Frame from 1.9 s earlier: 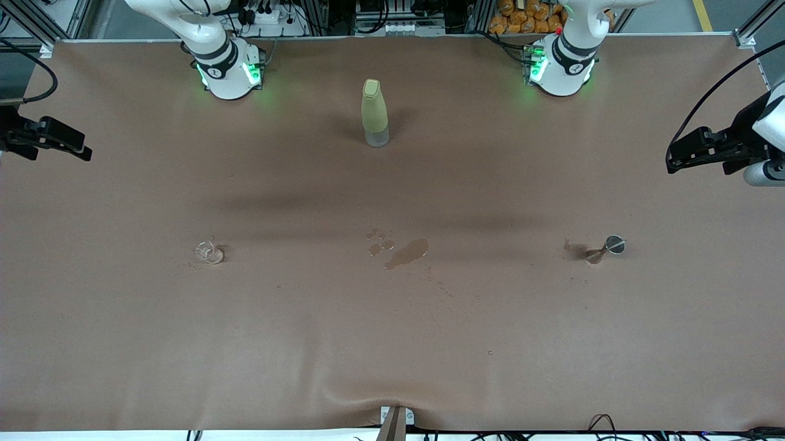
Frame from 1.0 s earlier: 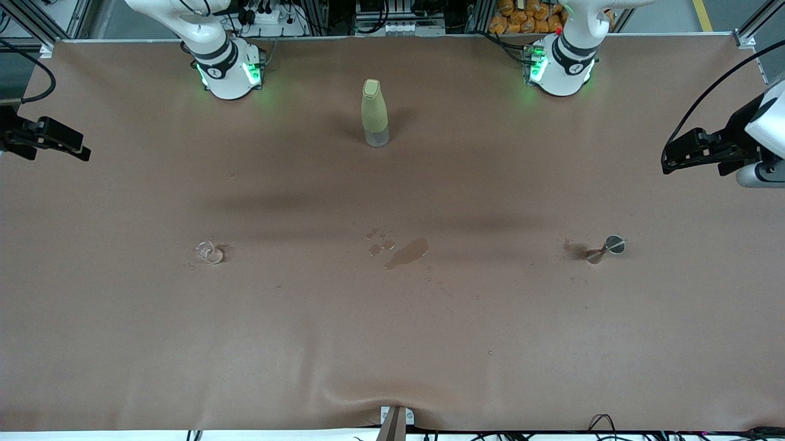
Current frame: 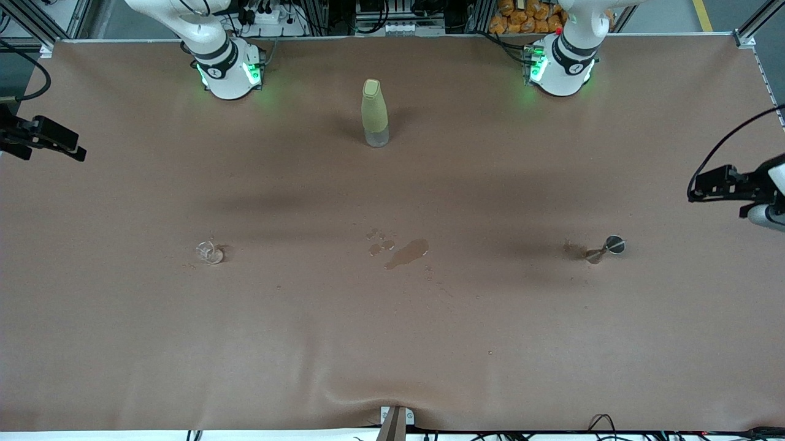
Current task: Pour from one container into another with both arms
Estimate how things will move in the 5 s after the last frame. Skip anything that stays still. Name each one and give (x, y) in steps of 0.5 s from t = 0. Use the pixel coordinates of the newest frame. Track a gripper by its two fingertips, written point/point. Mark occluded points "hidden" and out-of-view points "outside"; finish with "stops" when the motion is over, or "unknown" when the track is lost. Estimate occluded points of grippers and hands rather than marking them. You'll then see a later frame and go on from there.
robot's left gripper: (691, 199)/(738, 213) (699, 216)/(726, 239) (680, 228)/(693, 260) (661, 229)/(669, 263) (634, 229)/(637, 262) (621, 230)/(623, 262) (613, 233)/(616, 266) (612, 234)/(616, 267) (604, 237)/(607, 265) (602, 241)/(604, 261) (601, 246)/(603, 258)
robot's right gripper: (32, 155)/(83, 156) (11, 157)/(64, 151) outside/(17, 135) outside outside (20, 233)/(35, 193) (72, 252)/(82, 216) (113, 258)/(120, 224) (136, 260)/(142, 227) (154, 260)/(159, 229) (164, 262)/(171, 231)

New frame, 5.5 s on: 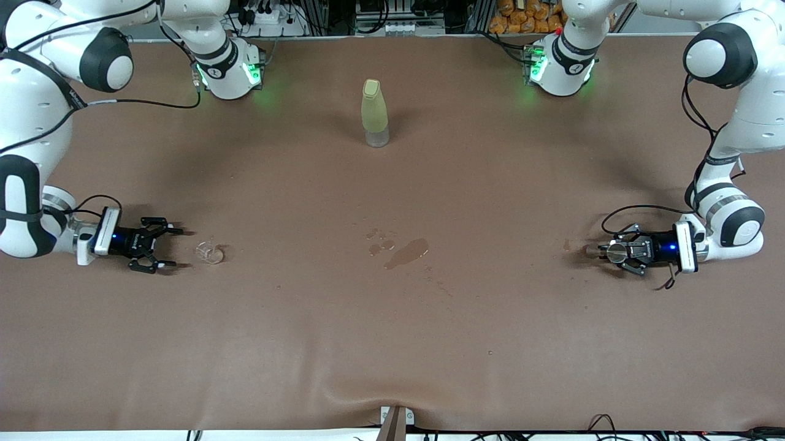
small clear glass: (210, 254) (210, 254) (210, 254) (210, 254) (210, 254) (210, 255) (210, 255) (210, 252) (203, 246) (203, 233) (206, 216)
metal jigger: (607, 252) (608, 258) (609, 264) (607, 270) (574, 276) (550, 285) (546, 289) (528, 302) (488, 309) (444, 289) (401, 263)
robot's left gripper: (600, 249)/(601, 258) (611, 257)/(612, 265) (608, 262)/(610, 271) (596, 269)/(597, 277) (565, 271)/(565, 279) (536, 283)/(537, 292) (535, 288)/(536, 296) (521, 300)/(523, 309) (480, 310)/(483, 319) (435, 290)/(438, 298) (390, 263)/(392, 271)
robot's right gripper: (175, 263)/(182, 233) (188, 267)/(196, 237) (198, 271)/(206, 241) (207, 272)/(214, 242) (215, 274)/(223, 244) (223, 269)/(228, 251) (227, 263)/(229, 258) (232, 258)/(232, 253) (228, 251)/(228, 245) (232, 238)/(232, 232) (233, 219)/(233, 213)

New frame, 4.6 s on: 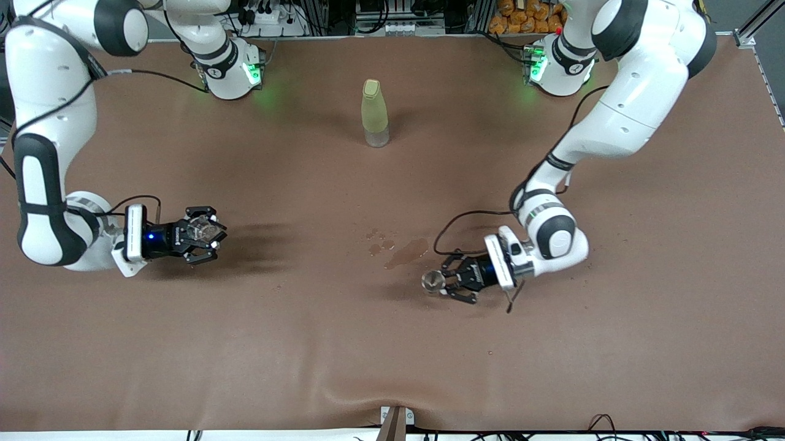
small clear glass: (204, 230) (208, 212) (231, 205) (259, 205) (290, 204) (322, 203) (350, 198) (360, 199) (364, 205) stops
metal jigger: (433, 283) (391, 257) (374, 245) (369, 241) stops
robot's left gripper: (426, 284)/(428, 292) (386, 260)/(388, 268) (371, 247)/(372, 255) (365, 243)/(367, 250) (363, 242)/(365, 249) (359, 240)/(360, 247) (361, 241)/(362, 248) stops
robot's right gripper: (231, 233)/(231, 227) (236, 216)/(237, 209) (260, 208)/(260, 201) (288, 207)/(288, 201) (314, 214)/(315, 207) (348, 212)/(349, 205) (374, 207)/(375, 201) (385, 207)/(387, 201) (391, 214)/(392, 208) (391, 220)/(392, 214) (391, 221)/(392, 215)

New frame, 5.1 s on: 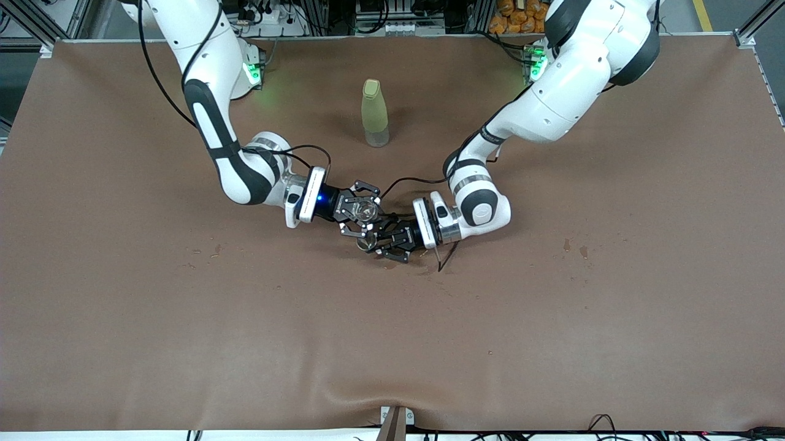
small clear glass: (364, 211) (365, 212) (364, 212) (366, 212) (368, 208) (372, 204) (375, 201) stops
robot's left gripper: (363, 244)/(365, 251) (364, 244)/(365, 251) (364, 242)/(366, 250) (366, 240)/(367, 247) (367, 242)/(369, 249) (368, 240)/(370, 248) (367, 236)/(369, 243) (370, 233)/(372, 240) stops
robot's right gripper: (391, 221)/(393, 215) (392, 220)/(393, 214) (392, 219)/(393, 213) (393, 217)/(394, 211) (393, 212)/(394, 207) (398, 206)/(399, 201) (402, 202)/(402, 197) stops

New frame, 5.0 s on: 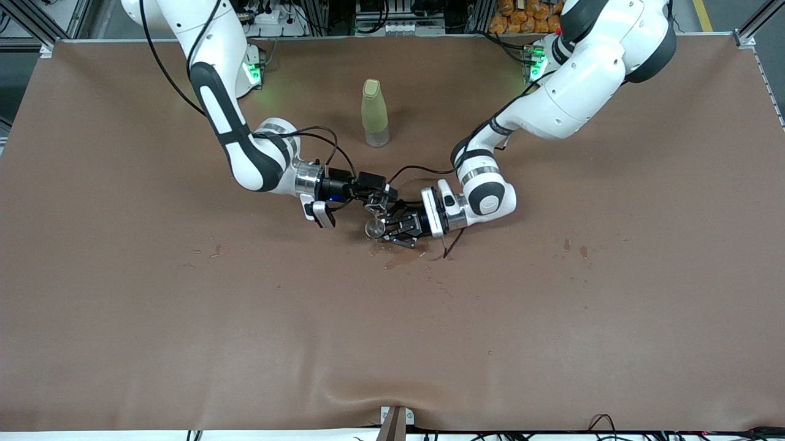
small clear glass: (379, 203) (380, 203) (381, 203) (381, 202) (369, 205) (334, 214) (285, 217) (224, 212) (190, 209) (186, 218) (199, 224)
metal jigger: (375, 230) (377, 230) (378, 230) (379, 229) (380, 228) (387, 234) (404, 237) (447, 242) (500, 240) (555, 231) (563, 231)
robot's left gripper: (372, 230)/(373, 237) (373, 230)/(375, 237) (375, 231)/(376, 238) (374, 229)/(376, 236) (375, 229)/(377, 236) (384, 234)/(386, 241) (397, 239)/(400, 247) (439, 241)/(442, 248) (493, 243)/(496, 251) (550, 232)/(553, 239) (562, 232)/(565, 239)
robot's right gripper: (406, 198)/(405, 196) (407, 197)/(406, 195) (407, 195)/(407, 194) (408, 192)/(407, 191) (400, 199)/(400, 194) (367, 220)/(367, 214) (319, 222)/(320, 215) (253, 217)/(254, 211) (213, 212)/(214, 206) (210, 224)/(210, 218) (218, 229)/(218, 224)

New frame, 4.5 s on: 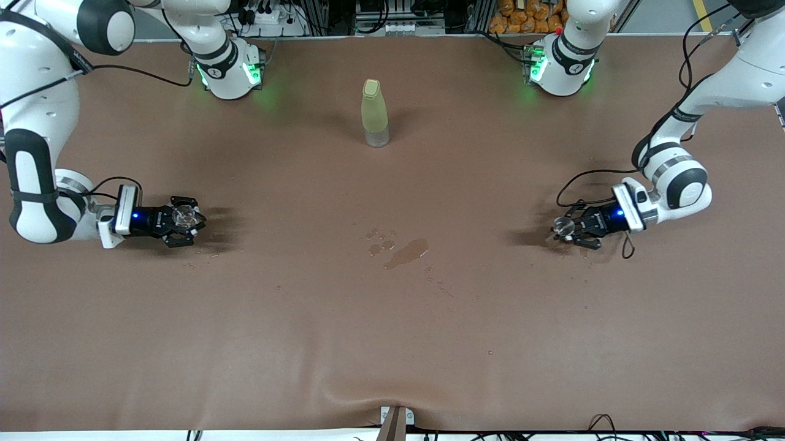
small clear glass: (186, 219) (200, 225) (212, 230) (214, 233) stops
metal jigger: (559, 230) (564, 232) (568, 233) (571, 234) (577, 234) (576, 233) stops
robot's left gripper: (554, 232)/(556, 239) (561, 232)/(564, 239) (559, 232)/(562, 239) (561, 233)/(564, 240) (569, 234)/(571, 241) (567, 232)/(569, 239) (565, 231)/(568, 239) (563, 232)/(567, 241) (566, 232)/(570, 245) stops
robot's right gripper: (210, 224)/(211, 219) (219, 229)/(219, 224) (234, 235)/(234, 230) (235, 239)/(235, 234) (234, 244)/(234, 232) (226, 253)/(228, 223) (208, 249)/(209, 219) (172, 243)/(172, 211) (121, 224)/(127, 192) (82, 200)/(97, 172) (46, 185)/(76, 163)

